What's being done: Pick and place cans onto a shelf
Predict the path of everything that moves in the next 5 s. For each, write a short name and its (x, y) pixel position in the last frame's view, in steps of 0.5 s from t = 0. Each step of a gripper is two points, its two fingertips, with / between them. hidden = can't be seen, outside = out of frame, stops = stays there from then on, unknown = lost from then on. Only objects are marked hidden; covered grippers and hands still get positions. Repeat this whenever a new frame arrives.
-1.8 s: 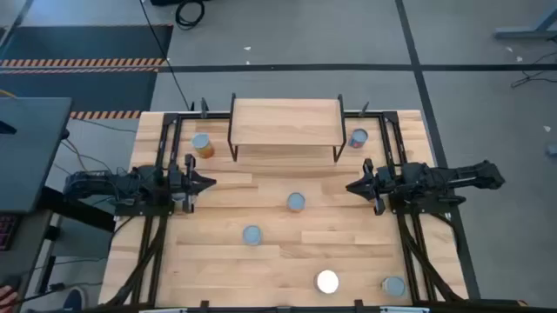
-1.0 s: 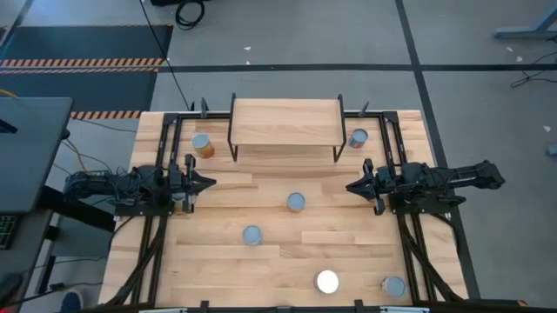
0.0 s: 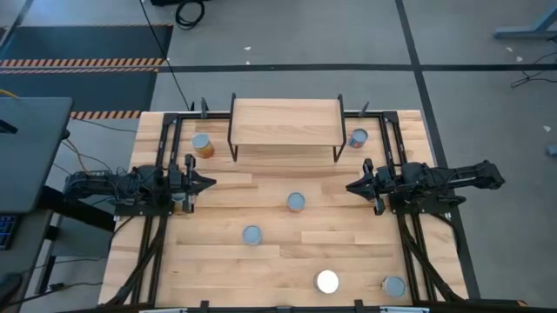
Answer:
robot's left gripper: (217, 182)/(216, 182) (217, 180)/(217, 181) (217, 187)/(217, 187) (234, 181)/(234, 182) (183, 190)/(186, 191) (180, 184)/(193, 198) (185, 180)/(195, 197) (179, 183)/(192, 199) (166, 186)/(180, 200) (174, 188)/(188, 201) (175, 184)/(191, 195)

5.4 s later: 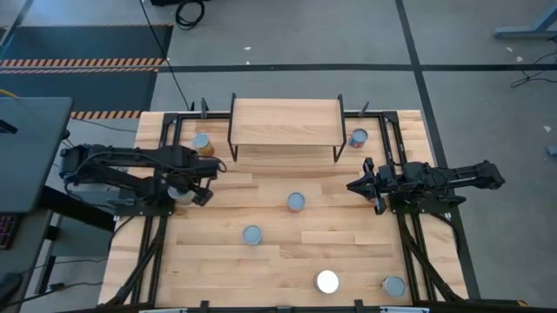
silver-topped can with pale label: (183, 195) (185, 193) (188, 192) (191, 191) (191, 190) (195, 187) (224, 159) (243, 130) (246, 110) (249, 105) (252, 104)
robot's left gripper: (184, 191)/(199, 201) (198, 197)/(212, 207) (185, 185)/(201, 196) (180, 182)/(197, 191) (183, 183)/(200, 191) (194, 188)/(209, 196) (215, 179)/(227, 187) (234, 125)/(247, 135) (237, 101)/(245, 114) (242, 99)/(249, 112) (242, 97)/(250, 113)
robot's right gripper: (347, 188)/(347, 186) (347, 188)/(347, 185) (347, 188)/(347, 185) (347, 188)/(347, 186) (347, 188)/(347, 185) (347, 188)/(347, 185) (347, 188)/(347, 185) (347, 188)/(347, 186) (348, 185)/(348, 183) (357, 164)/(357, 162) (358, 154)/(358, 152)

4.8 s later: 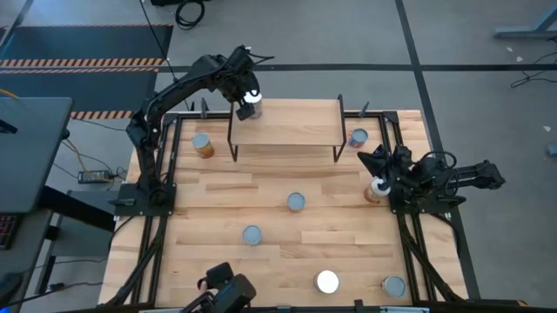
silver-topped can with pale label: (326, 282) (326, 282) (326, 282) (326, 282) (325, 281) (320, 276) (297, 248) (275, 225) (272, 222) stops
robot's left gripper: (242, 97)/(251, 113) (236, 93)/(245, 110) (251, 84)/(259, 102) (262, 111)/(264, 132) (248, 165)/(252, 189) (217, 200)/(221, 228) (217, 225)/(222, 253) (248, 210)/(256, 233) (252, 200)/(255, 222) (270, 208)/(266, 230) (279, 212)/(275, 234)
robot's right gripper: (358, 154)/(358, 153) (358, 151)/(358, 149) (356, 144)/(356, 143) (332, 203)/(332, 203) (348, 266)/(348, 266) (332, 299)/(332, 299) (303, 257)/(303, 257) (283, 224)/(284, 224) (304, 230)/(304, 230) (309, 228)/(309, 228) (308, 228)/(308, 228)

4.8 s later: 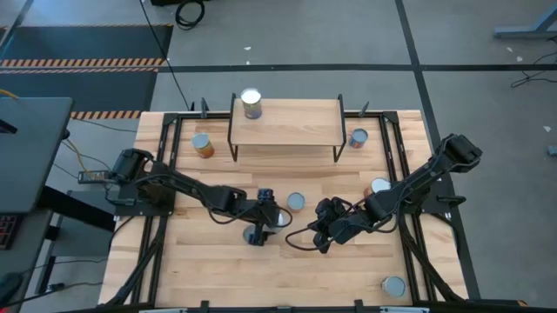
silver-topped can with pale label: (273, 221) (273, 220) (263, 177) (251, 142) (246, 127) stops
robot's left gripper: (279, 212)/(276, 233) (276, 211)/(274, 229) (274, 180)/(276, 199) (240, 120)/(254, 133) (240, 114)/(253, 125) (243, 114)/(257, 128) (243, 107)/(258, 119) (221, 108)/(235, 122) (215, 99)/(228, 109) (221, 106)/(233, 114) (225, 104)/(237, 112)
robot's right gripper: (309, 228)/(309, 228) (307, 226)/(307, 225) (304, 213)/(304, 213) (302, 183)/(302, 183) (298, 166)/(298, 166) (297, 163)/(298, 161) (297, 163)/(298, 161) (297, 165)/(298, 163) stops

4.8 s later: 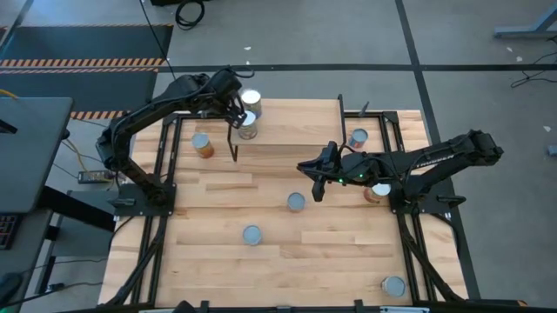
robot's left gripper: (223, 106)/(235, 114) (221, 104)/(233, 112) (224, 116)/(236, 123) (224, 112)/(236, 120) (208, 104)/(220, 112) (205, 108)/(217, 117) (205, 108)/(217, 118) (204, 109)/(216, 118) (220, 115)/(230, 126) (241, 129)/(247, 143) (242, 130)/(249, 144)
robot's right gripper: (297, 168)/(298, 165) (297, 169)/(298, 166) (297, 169)/(298, 167) (298, 169)/(299, 167) (272, 145)/(273, 143) (265, 125)/(266, 125) (261, 123)/(261, 122) (260, 121)/(260, 120) (299, 138)/(300, 138) (370, 185)/(376, 174) (370, 198)/(383, 182)

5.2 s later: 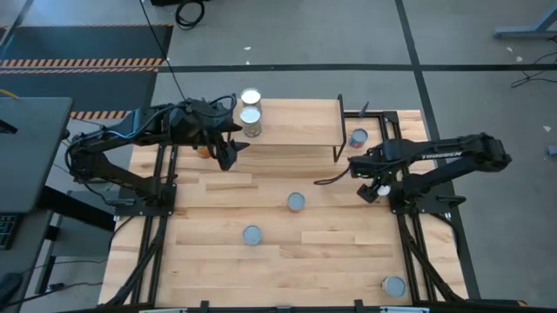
can with red and yellow label: (377, 190) (380, 189) (382, 203) (383, 218) (381, 226) (379, 229) (380, 235) (382, 243) (383, 248) (366, 241) (309, 159)
robot's right gripper: (369, 195)/(383, 179) (372, 195)/(386, 179) (370, 205)/(385, 189) (373, 217)/(391, 206) (369, 221)/(391, 215) (356, 225)/(374, 219) (357, 232)/(370, 220) (372, 249)/(378, 230) (370, 255)/(375, 236) (359, 252)/(363, 237) (291, 159)/(298, 143)

